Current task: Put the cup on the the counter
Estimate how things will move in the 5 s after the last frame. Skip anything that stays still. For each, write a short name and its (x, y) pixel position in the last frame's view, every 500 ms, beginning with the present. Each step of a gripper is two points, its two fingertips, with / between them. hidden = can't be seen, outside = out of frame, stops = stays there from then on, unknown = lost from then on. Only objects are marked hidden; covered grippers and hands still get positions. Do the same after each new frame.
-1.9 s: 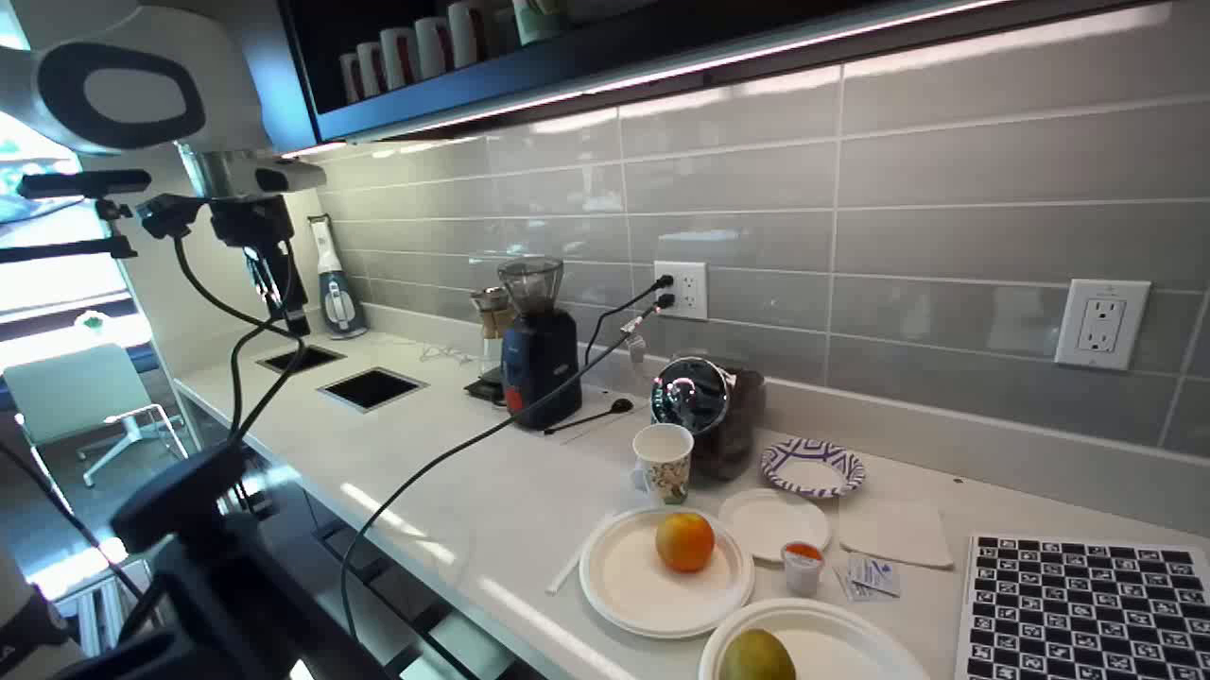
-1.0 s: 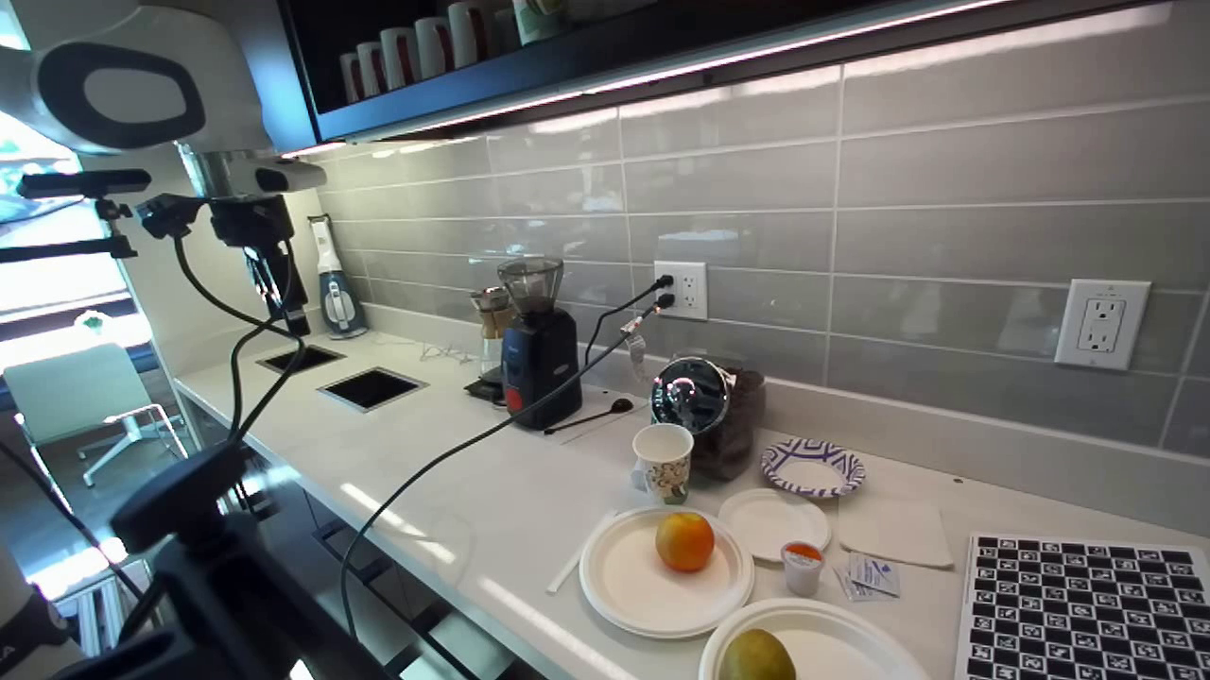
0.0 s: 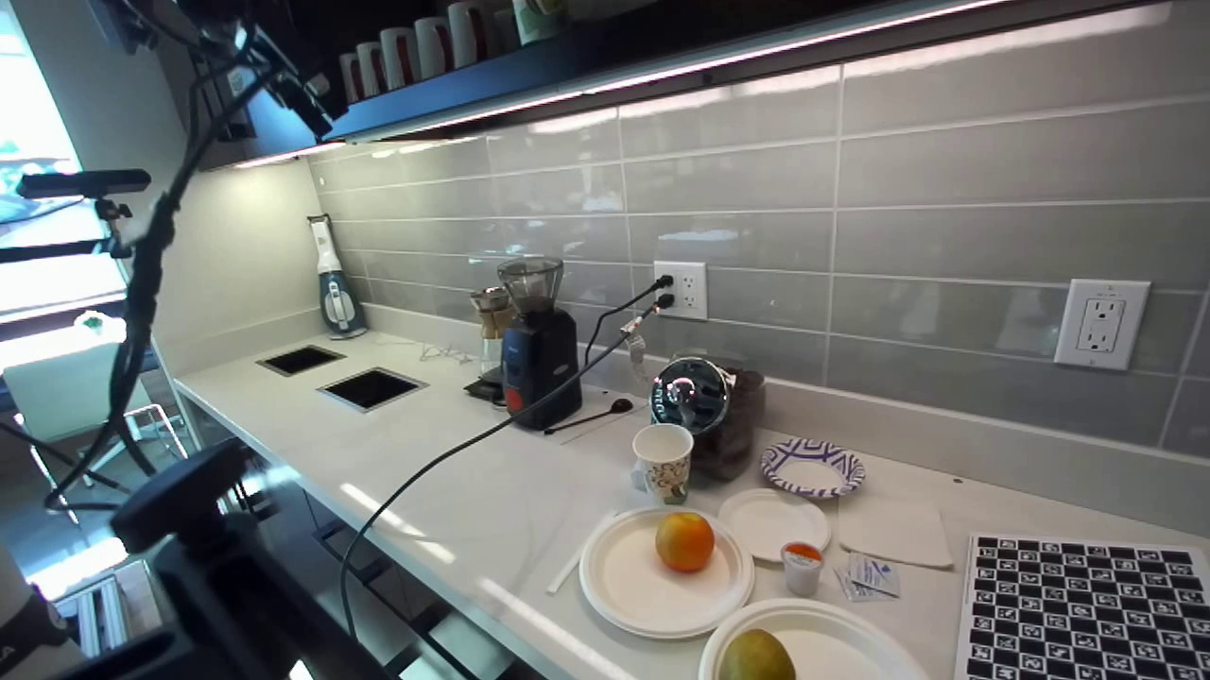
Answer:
green patterned paper cup: (537, 4) (537, 4) (537, 4) (537, 4) (537, 4) (537, 4) (537, 4) (537, 4) (537, 4) (525, 4) (499, 0)
gripper: (343, 114)/(330, 132) (396, 2)/(380, 37) outside/(404, 7) outside outside outside outside outside outside outside outside

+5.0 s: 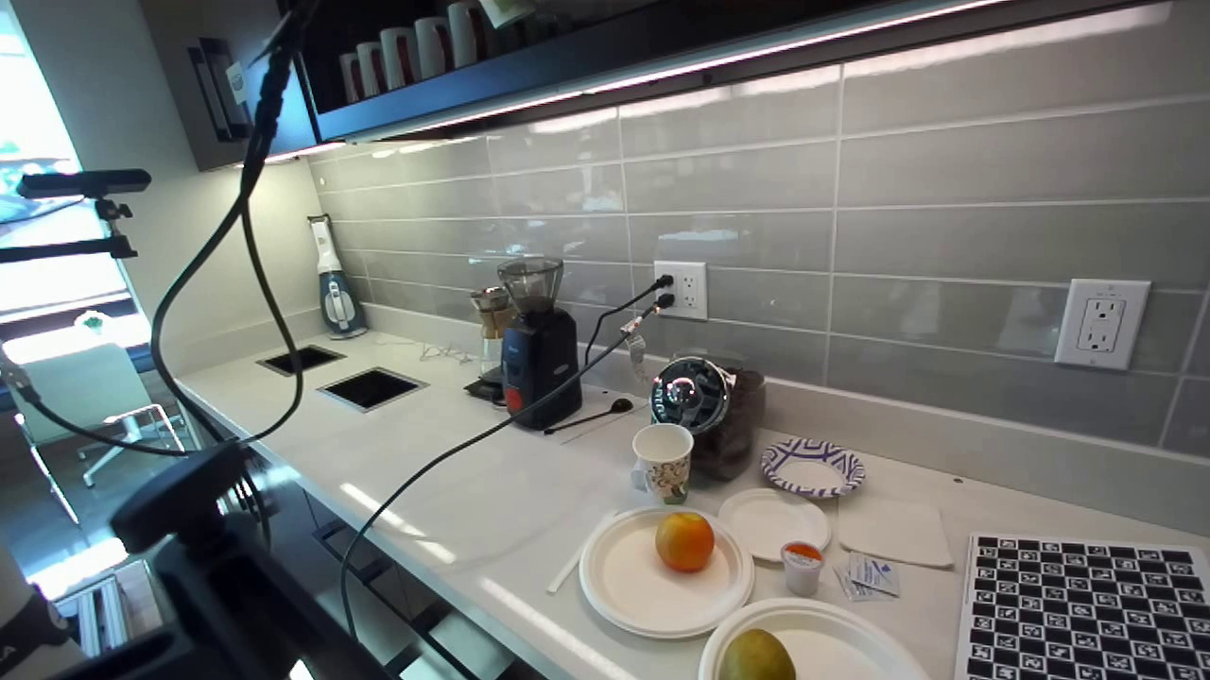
green patterned paper cup: (499, 0) (449, 22) (441, 102) (458, 179) (476, 256) (499, 350) (497, 372) (501, 416) (516, 439) (531, 461) (544, 480)
gripper: outside outside (451, 79)/(450, 79) (469, 143)/(469, 143) (482, 231)/(482, 230) (511, 342)/(511, 341) (508, 366)/(507, 364) (516, 413)/(515, 412) (533, 453)/(532, 452) (545, 476)/(545, 474) (558, 483)/(556, 479)

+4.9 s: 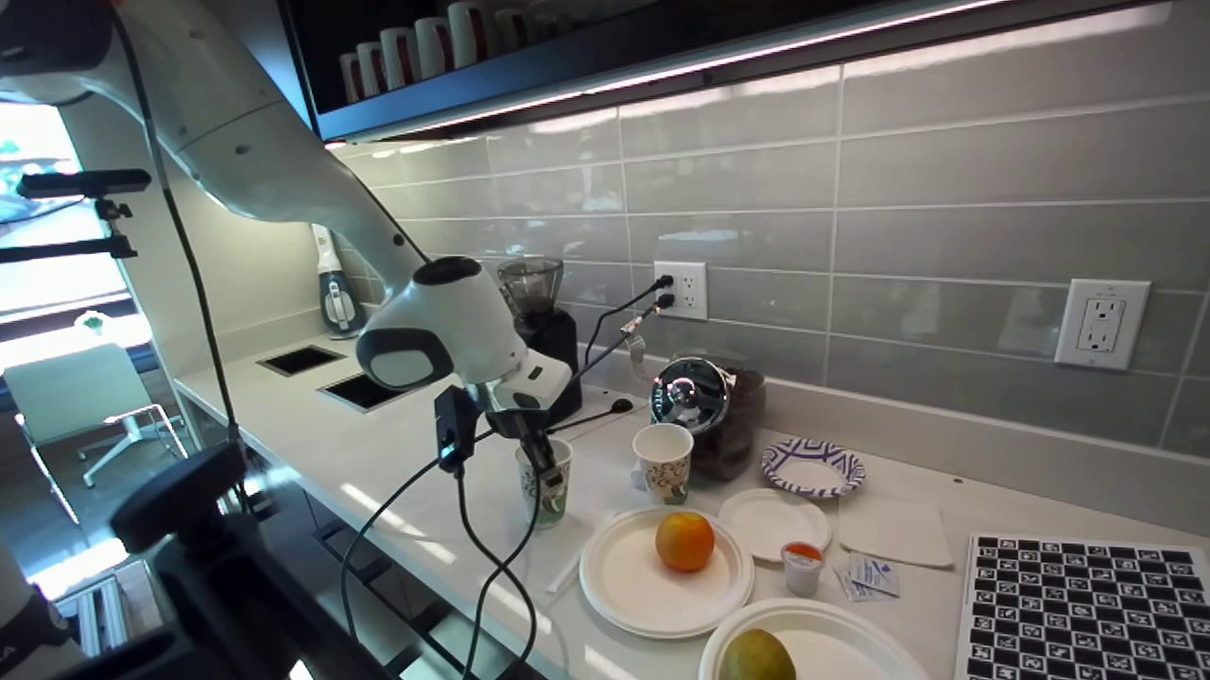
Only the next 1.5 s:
gripper: (556, 482)/(556, 480) (563, 474)/(555, 451) (560, 451)/(544, 414) (535, 459)/(515, 424)

